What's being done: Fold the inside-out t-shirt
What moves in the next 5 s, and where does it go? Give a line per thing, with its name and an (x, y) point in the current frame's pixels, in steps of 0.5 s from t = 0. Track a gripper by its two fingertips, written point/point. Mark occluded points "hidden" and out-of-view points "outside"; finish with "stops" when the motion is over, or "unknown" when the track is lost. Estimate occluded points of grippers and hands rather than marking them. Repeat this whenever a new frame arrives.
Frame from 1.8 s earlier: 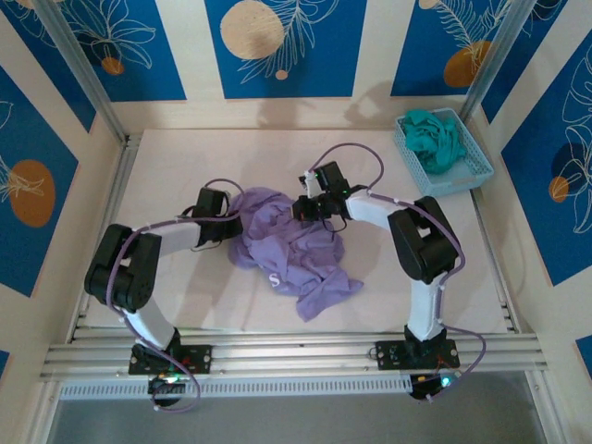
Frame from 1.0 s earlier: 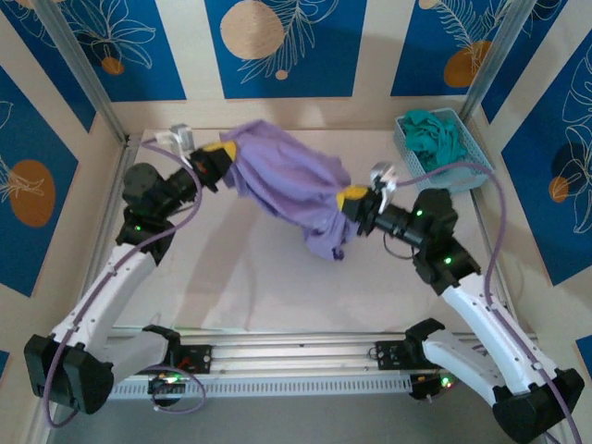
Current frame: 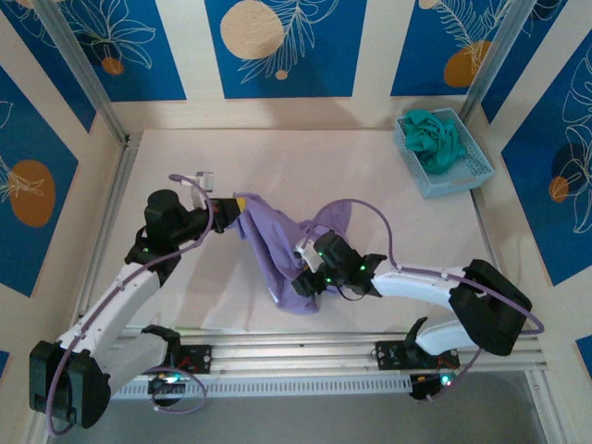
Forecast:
purple t-shirt: (291, 250) (288, 241) (280, 224) (276, 239) (286, 250) (289, 248) (291, 247) (292, 246) (292, 245) (293, 246) (297, 250)
robot's left gripper: (243, 200)/(243, 200) (237, 190)/(237, 190) (196, 126)/(196, 126) (245, 147)/(250, 146) (267, 232)/(285, 238) (288, 260)/(288, 260) (267, 213)/(267, 213) (267, 229)/(267, 229) (258, 223)/(258, 223) (257, 200)/(257, 200) (259, 222)/(278, 238)
robot's right gripper: (295, 281)/(305, 270) (311, 235)/(311, 235) (329, 201)/(329, 201) (315, 222)/(315, 222) (331, 222)/(331, 222) (337, 223)/(337, 223) (333, 251)/(344, 248) (308, 232)/(325, 223) (313, 222)/(313, 222) (325, 208)/(325, 208) (322, 214)/(322, 214)

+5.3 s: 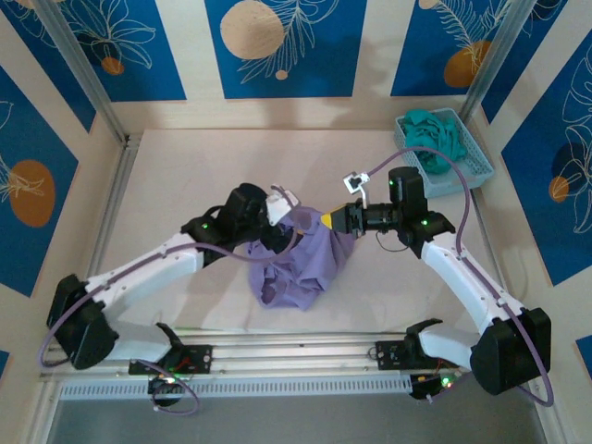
robot's left gripper: (277, 207)/(299, 231) (312, 223)/(312, 223) (316, 217)/(316, 217) (313, 216)/(313, 216) (303, 206)/(303, 206) (303, 207)/(303, 207) (304, 208)/(304, 208) (303, 207)/(303, 207) (290, 198)/(292, 199) (265, 205)/(279, 214) (303, 219)/(313, 226)
robot's right gripper: (322, 218)/(322, 218) (334, 210)/(334, 210) (334, 221)/(348, 214) (308, 241)/(317, 234) (318, 250)/(322, 248) (307, 236)/(313, 231) (305, 228)/(312, 223) (310, 220)/(310, 220) (307, 211)/(307, 211) (310, 197)/(310, 197) (311, 194)/(311, 194)

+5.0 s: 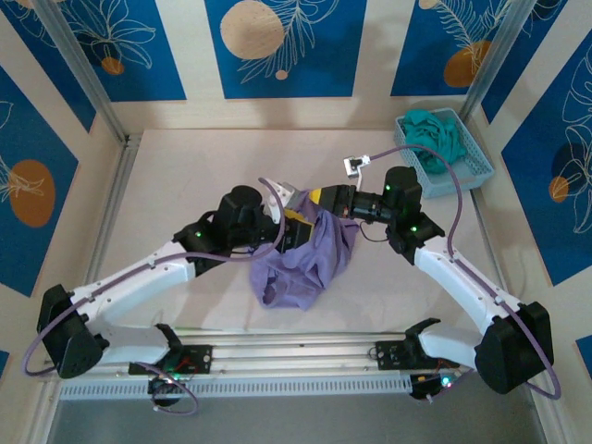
robot's left gripper: (303, 219)/(312, 227) (313, 216)/(313, 216) (301, 198)/(301, 198) (300, 197)/(300, 197) (300, 195)/(300, 195) (300, 195)/(300, 195) (289, 185)/(289, 185) (274, 184)/(274, 184) (259, 195)/(263, 195) (268, 223)/(283, 231) (281, 217)/(298, 224)
robot's right gripper: (311, 194)/(311, 194) (313, 193)/(313, 193) (330, 214)/(335, 212) (311, 238)/(314, 237) (315, 229)/(321, 223) (305, 215)/(312, 211) (319, 206)/(319, 206) (326, 214)/(326, 214) (322, 219)/(322, 219) (318, 215)/(318, 215) (316, 216)/(316, 216)

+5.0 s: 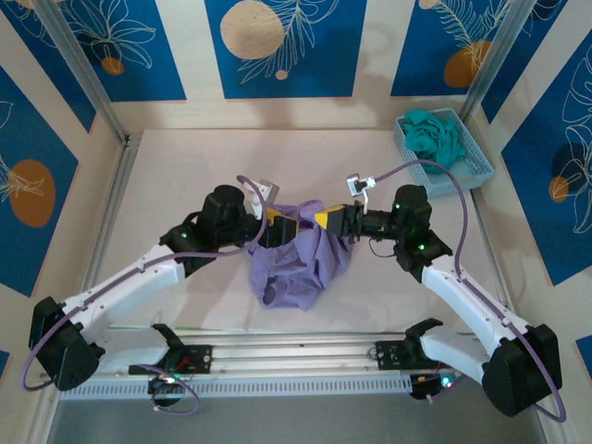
robot's left gripper: (281, 216)/(298, 224) (288, 211)/(292, 213) (278, 202)/(278, 202) (279, 210)/(279, 210) (285, 209)/(285, 209) (286, 211)/(286, 211) (274, 193)/(276, 194) (259, 212)/(273, 216) (281, 218)/(287, 220) (285, 211)/(285, 211) (260, 202)/(260, 202)
robot's right gripper: (316, 216)/(316, 216) (317, 217)/(317, 217) (331, 213)/(331, 213) (328, 222)/(336, 219) (300, 234)/(307, 225) (305, 213)/(312, 206) (307, 214)/(307, 214) (306, 211)/(306, 211) (305, 211)/(305, 211) (316, 211)/(316, 211) (329, 210)/(329, 210)

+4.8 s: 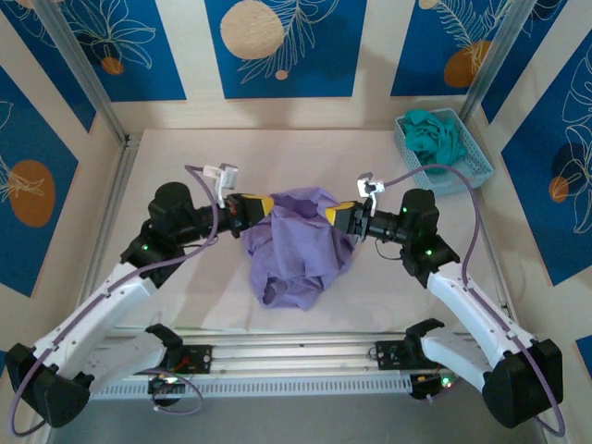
robot's left gripper: (271, 201)/(271, 201) (260, 208)/(260, 208) (254, 221)/(258, 222) (263, 217)/(280, 234) (282, 213)/(294, 228) (302, 225)/(302, 225) (316, 229)/(316, 229) (309, 232)/(309, 232) (292, 234)/(292, 234) stops
robot's right gripper: (326, 210)/(326, 210) (324, 212)/(324, 212) (310, 220)/(310, 220) (309, 219)/(309, 219) (309, 223)/(309, 223) (314, 222)/(314, 222) (326, 215)/(331, 214) (321, 253)/(328, 247) (307, 271)/(312, 264) (307, 255)/(315, 247) (304, 243)/(304, 243)

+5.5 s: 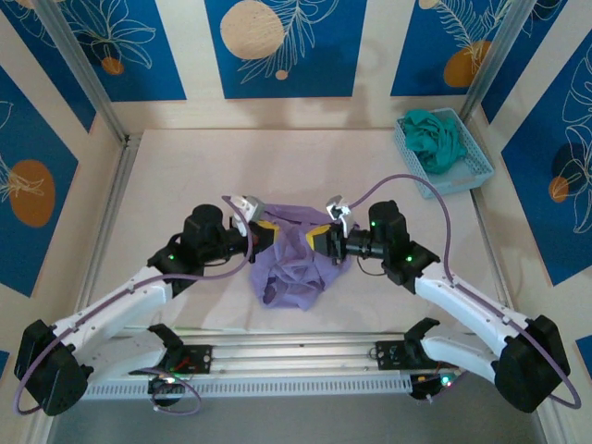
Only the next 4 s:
robot's left gripper: (277, 228)/(277, 228) (279, 232)/(279, 232) (268, 226)/(268, 226) (256, 228)/(269, 234) (282, 237)/(291, 240) (285, 237)/(295, 237) (288, 225)/(297, 224) (295, 220)/(295, 220) (290, 221)/(290, 221)

